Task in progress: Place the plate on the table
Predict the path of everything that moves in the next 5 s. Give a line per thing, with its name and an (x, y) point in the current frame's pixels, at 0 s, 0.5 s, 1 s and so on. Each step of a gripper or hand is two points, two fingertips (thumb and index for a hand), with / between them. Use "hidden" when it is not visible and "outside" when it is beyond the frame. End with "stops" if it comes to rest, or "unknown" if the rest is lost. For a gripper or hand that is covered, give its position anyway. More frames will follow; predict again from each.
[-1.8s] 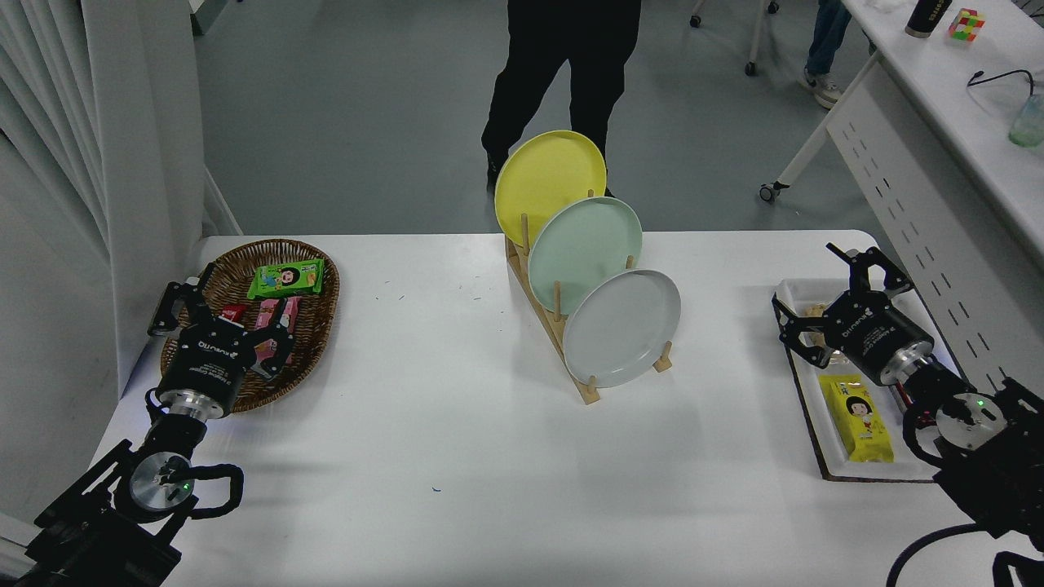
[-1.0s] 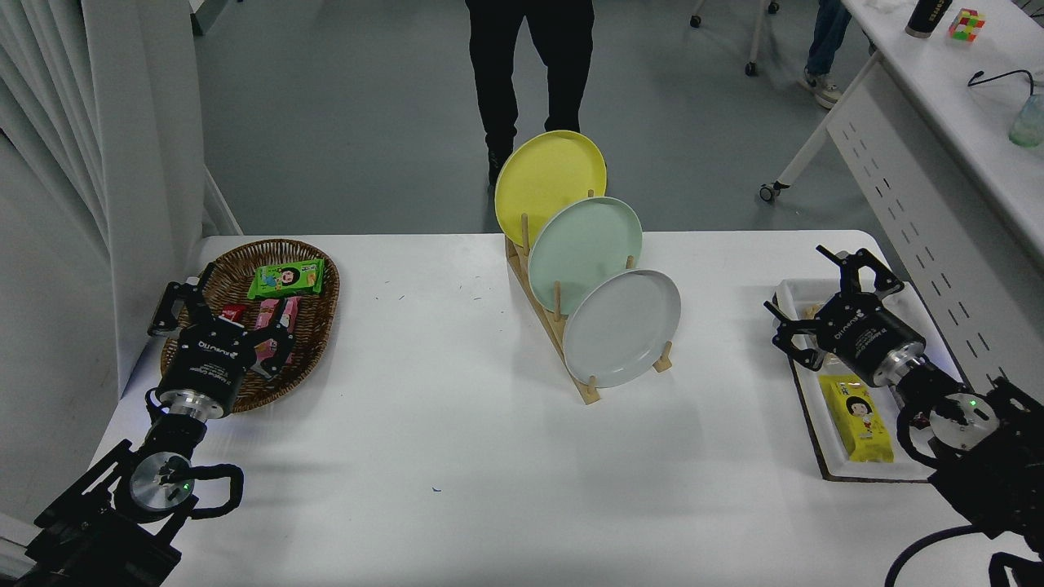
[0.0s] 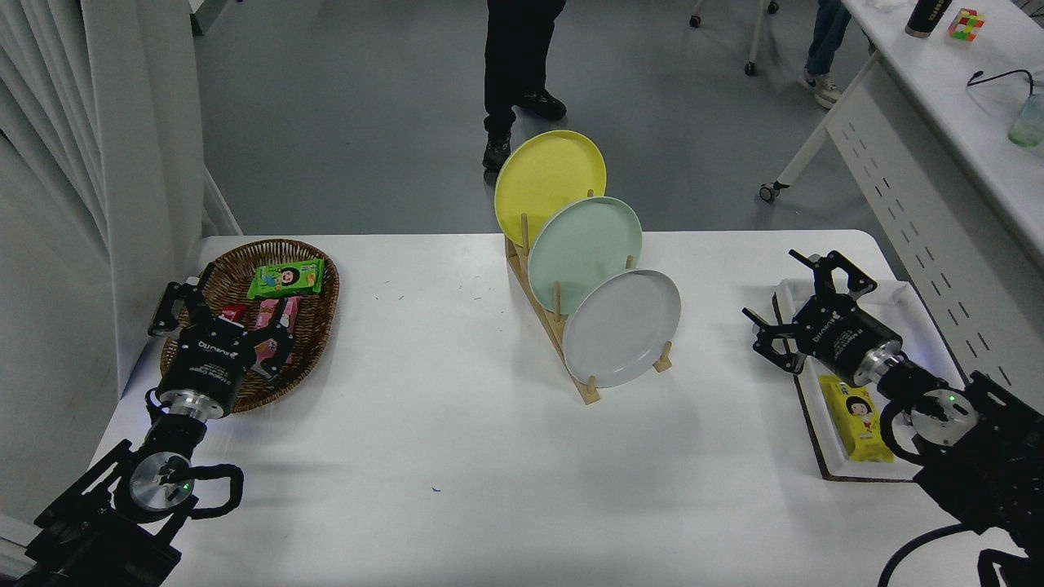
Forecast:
left hand of person in black sweatshirt: outside outside outside outside outside (506, 36)/(502, 51) (489, 40)/(485, 54) (510, 27)/(508, 40) (517, 28)/(516, 41) (431, 88)/(426, 100) (403, 132)/(401, 142)
right hand of person in black sweatshirt: outside outside outside outside outside outside outside outside outside (527, 39)/(530, 47) (517, 57)/(518, 66)
hand of person with bare forearm: outside outside outside outside outside outside outside outside outside (781, 7)/(780, 20) (798, 16)/(801, 30)
robot's right gripper: (792, 252)/(748, 305) (780, 250)/(741, 305) (751, 253)/(719, 311) (723, 249)/(693, 308) (703, 243)/(676, 304) (686, 238)/(663, 299) (668, 240)/(647, 299) (647, 243)/(628, 299) (629, 247)/(612, 304) (632, 241)/(616, 295) (632, 245)/(620, 288)

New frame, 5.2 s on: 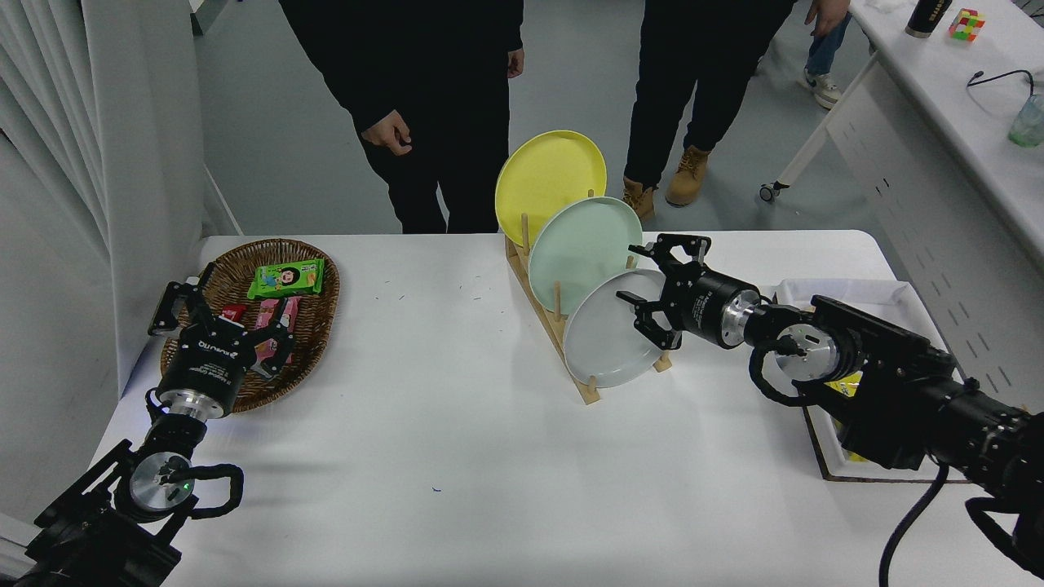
left hand of person in black sweatshirt: (409, 142)/(409, 152) (405, 137)/(408, 150) (436, 148)/(430, 158) (497, 146)/(489, 160) (557, 134)/(552, 151) (566, 137)/(574, 154) (445, 178)/(421, 189) (449, 171)/(431, 185) (494, 153)/(481, 170) (527, 115)/(525, 129) (473, 162)/(485, 148)
right hand of person in black sweatshirt: (511, 67)/(511, 77) (540, 101)/(544, 110) (509, 94)/(512, 105) (501, 92)/(502, 102) outside (548, 82)/(557, 102) (464, 98)/(471, 141) (480, 118)/(480, 145) (520, 125)/(513, 132) (583, 93)/(580, 111) (528, 125)/(523, 138)
hand of person with bare forearm: (807, 21)/(814, 36) (753, 26)/(753, 46) (783, 66)/(788, 82) (800, 83)/(804, 98) (801, 83)/(803, 99) (787, 86)/(786, 104) stops

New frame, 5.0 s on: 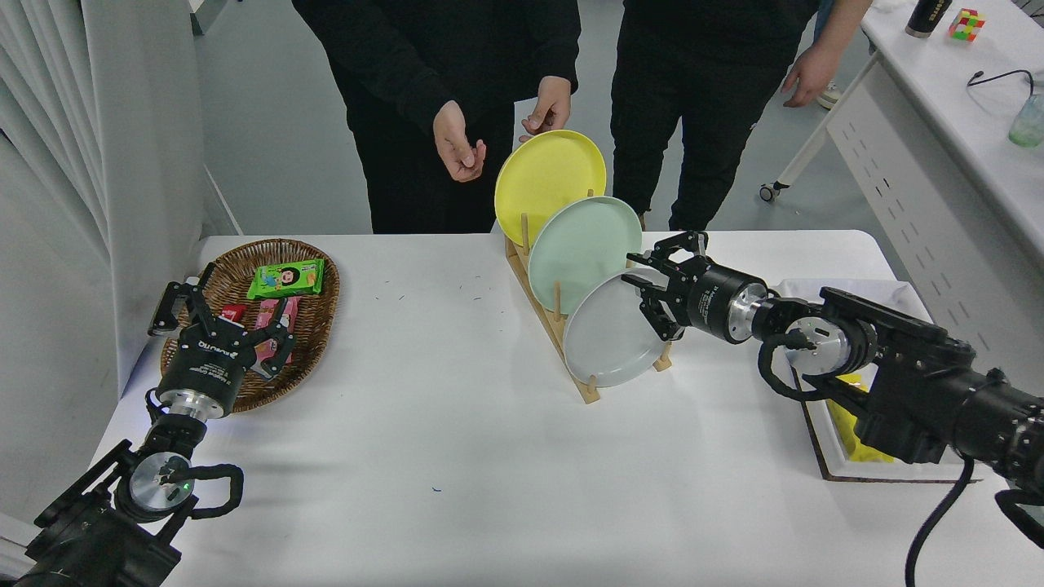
grey plate: (621, 328) (621, 328) (621, 328) (618, 326) (612, 324) (605, 314) (596, 298) (594, 288) (586, 264) (578, 225) (558, 209)
left hand of person in black sweatshirt: (471, 163)/(485, 148) (489, 132)/(478, 142) (482, 127)/(469, 137) (450, 135)/(440, 145) (432, 148)/(421, 157) (434, 148)/(429, 158) (435, 156)/(433, 165) (434, 160)/(432, 168) (432, 161)/(432, 170) (413, 179)/(410, 189) (384, 187)/(379, 199)
right hand of person in black sweatshirt: (527, 126)/(522, 139) (522, 129)/(532, 131) (532, 123)/(541, 125) (525, 93)/(525, 110) (530, 127)/(546, 139) (516, 124)/(515, 134) (519, 127)/(523, 136) (514, 127)/(511, 135) stops
hand of person with bare forearm: (785, 90)/(785, 106) (786, 90)/(786, 104) (787, 86)/(787, 103) (817, 15)/(829, 28) (824, 3)/(837, 16) (817, 2)/(829, 12) (814, 2)/(823, 13) (753, 43)/(746, 66) (809, 96)/(811, 114) (774, 101)/(775, 117) (792, 107)/(794, 122)
robot's right gripper: (631, 252)/(626, 271) (629, 254)/(626, 268) (628, 257)/(626, 265) (627, 256)/(625, 264) (626, 254)/(624, 261) (624, 245)/(622, 250) (622, 236)/(622, 236) (622, 227)/(622, 227) (617, 205)/(617, 205) (609, 155)/(609, 155) (586, 132)/(586, 132)

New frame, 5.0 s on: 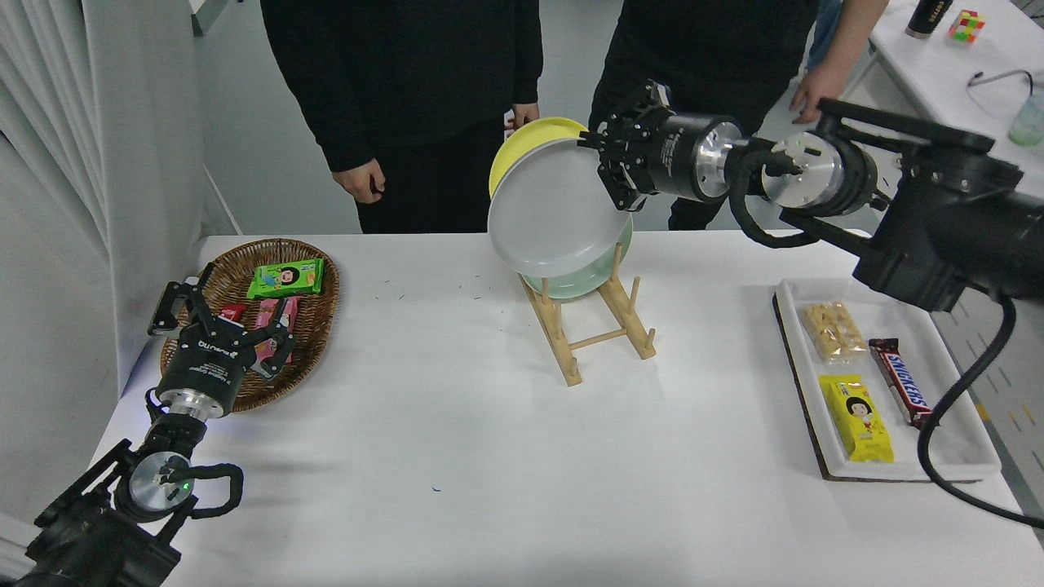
grey plate: (558, 209) (535, 262) (535, 394) (533, 483) (538, 507) (539, 508) (529, 512) (530, 513) stops
robot's right gripper: (586, 132)/(586, 132) (551, 185)/(551, 185) (549, 294)/(549, 294) (552, 411)/(552, 411) (566, 433)/(566, 433) (574, 440)/(574, 440) (564, 448)/(564, 448) (566, 447)/(566, 447) (582, 418)/(556, 471) (566, 393)/(545, 450) (530, 350)/(527, 418)

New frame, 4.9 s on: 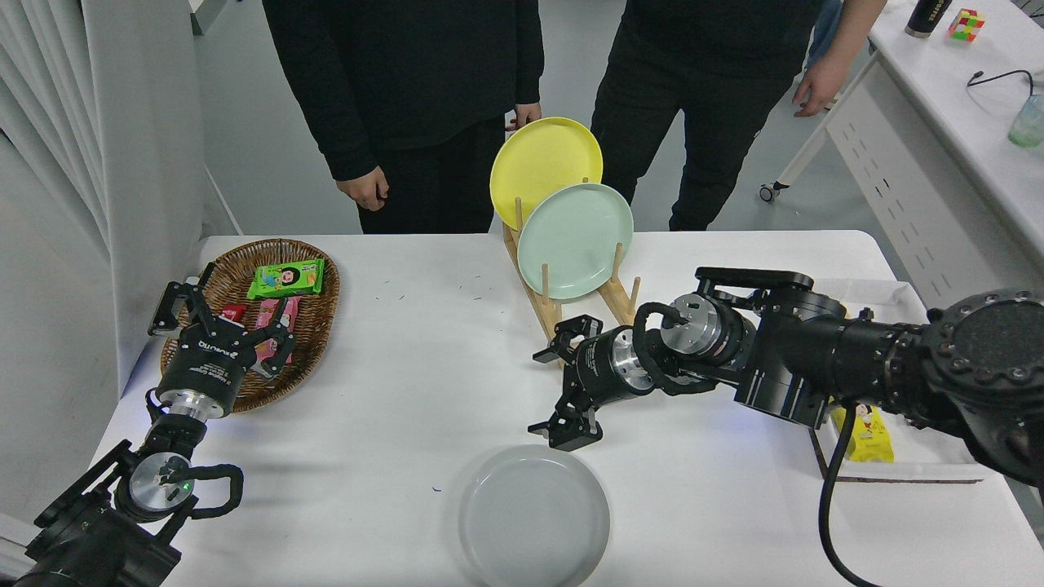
robot's right gripper: (536, 357)/(531, 424) (495, 272)/(504, 345) (475, 166)/(465, 251) (583, 74)/(542, 157) (723, 90)/(673, 158) (754, 179)/(709, 235) (720, 217)/(679, 271) (697, 239)/(657, 291) (709, 262)/(673, 315) (715, 284)/(681, 337) (714, 263)/(679, 317)

